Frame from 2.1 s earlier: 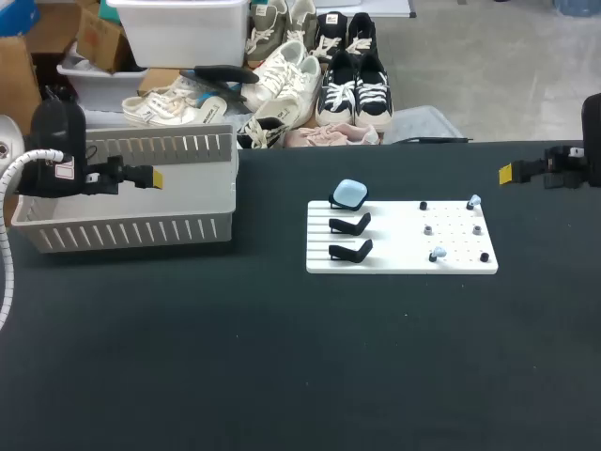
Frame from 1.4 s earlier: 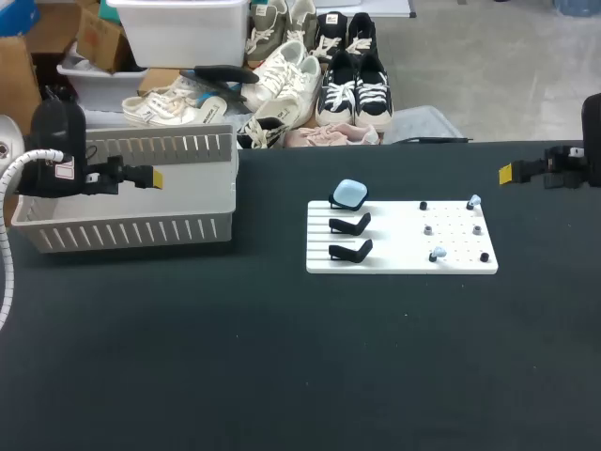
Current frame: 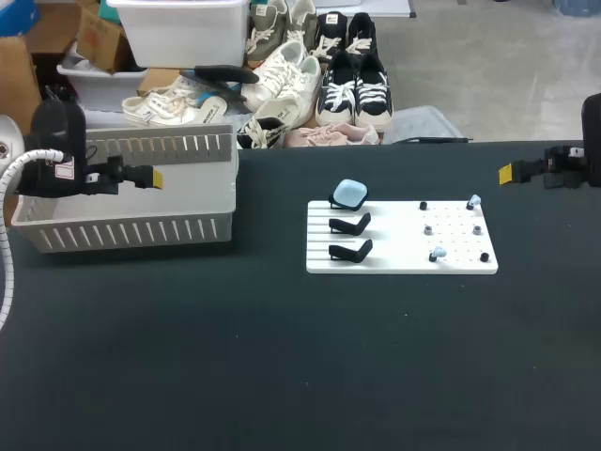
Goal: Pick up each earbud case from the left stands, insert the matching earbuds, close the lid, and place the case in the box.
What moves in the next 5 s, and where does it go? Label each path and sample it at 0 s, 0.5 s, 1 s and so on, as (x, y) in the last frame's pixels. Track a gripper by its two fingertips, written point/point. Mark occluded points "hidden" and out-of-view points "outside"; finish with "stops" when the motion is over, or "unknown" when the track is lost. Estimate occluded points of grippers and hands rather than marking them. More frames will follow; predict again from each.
robot's left gripper: (116, 188)/(159, 182) (148, 161)/(187, 178) (215, 134)/(239, 172) (265, 140)/(268, 187) (291, 149)/(293, 189) (307, 159)/(313, 197) (316, 162)/(321, 199) (326, 168)/(333, 203) (335, 171)/(344, 204) (339, 175)/(348, 208) (343, 178)/(352, 210)

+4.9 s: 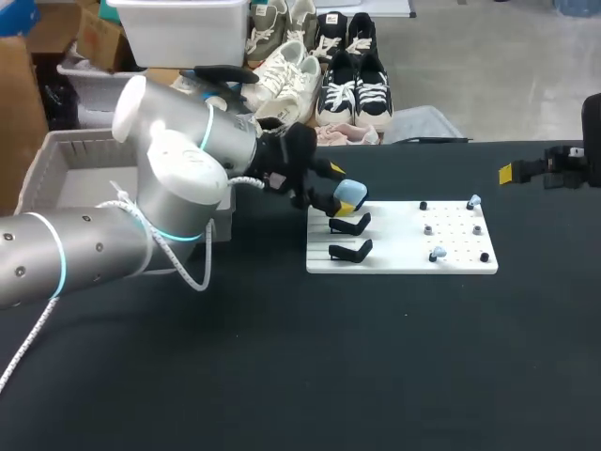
light blue earbud case: (350, 194) (350, 194) (350, 194) (350, 194) (350, 194) (350, 194) (350, 193) (350, 190) (352, 181) (355, 168) (377, 158)
robot's left gripper: (342, 177)/(351, 209) (345, 178)/(353, 210) (345, 185)/(351, 206) (346, 189)/(350, 205) (346, 191)/(350, 207) (346, 191)/(350, 205) (347, 192)/(350, 205) (348, 193)/(351, 203) (348, 189)/(351, 198) (353, 170)/(356, 179) (377, 157)/(381, 167)
robot's right gripper: (503, 178)/(545, 181) (503, 178)/(545, 181) (503, 178)/(545, 181) (503, 178)/(545, 181) (503, 178)/(545, 181) (503, 178)/(545, 181) (503, 178)/(545, 181) (503, 178)/(545, 181) (503, 178)/(545, 181) (496, 179)/(538, 180) (456, 173)/(494, 166)

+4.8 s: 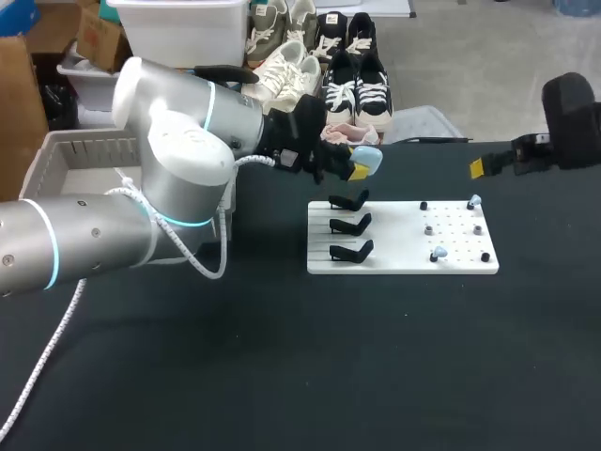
light blue earbud case: (365, 161) (395, 155) (404, 159) (411, 162) (412, 165) (408, 165) (404, 165) (399, 169) (395, 175) stops
robot's left gripper: (363, 162)/(366, 172) (392, 156)/(396, 166) (403, 161)/(407, 172) (408, 163)/(411, 174) (411, 167)/(414, 177) (411, 170)/(413, 181) (404, 166)/(406, 177) (398, 174)/(400, 185) (395, 181)/(398, 192) stops
robot's right gripper: (475, 172)/(514, 168) (434, 174)/(470, 167) (427, 173)/(459, 167) (427, 171)/(458, 166) (426, 169)/(457, 164) (435, 152)/(466, 146) (464, 158)/(503, 150) (476, 172)/(521, 164) (481, 172)/(527, 163) (483, 173)/(529, 163) (484, 186)/(529, 166)

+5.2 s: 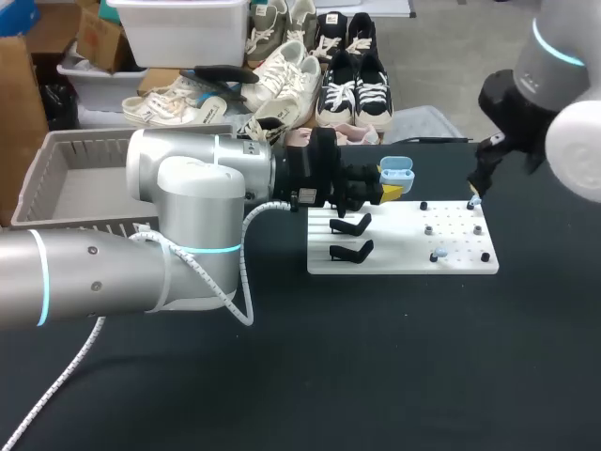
robot's right gripper: (480, 191)/(526, 168) (475, 208)/(517, 185) (471, 210)/(512, 186) (462, 217)/(504, 195) (462, 212)/(496, 197) (470, 212)/(497, 201) (470, 207)/(492, 197) (470, 206)/(489, 197) (471, 206)/(487, 199) stops

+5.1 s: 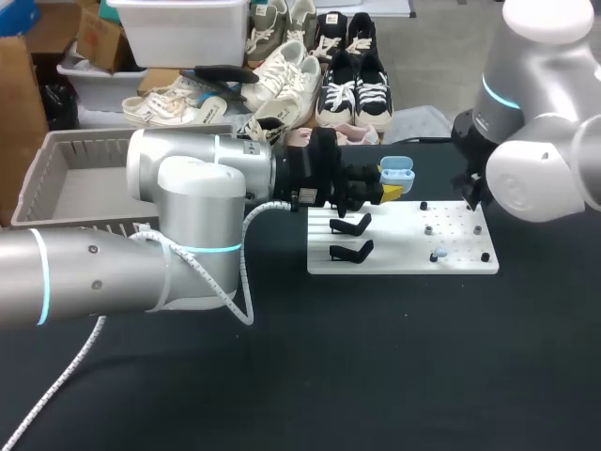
light blue earbud: hidden hidden hidden hidden hidden (492, 203) (479, 186) (441, 163) (418, 163) (400, 167) (399, 169)
robot's right gripper: (473, 205)/(483, 201) (476, 202)/(482, 199) (473, 190)/(480, 187) (478, 190)/(485, 187) (482, 192)/(490, 190) (489, 206)/(499, 207) (477, 190)/(486, 194) (438, 162)/(446, 166) (414, 160)/(423, 163) (400, 165)/(409, 168) (397, 167)/(405, 169)

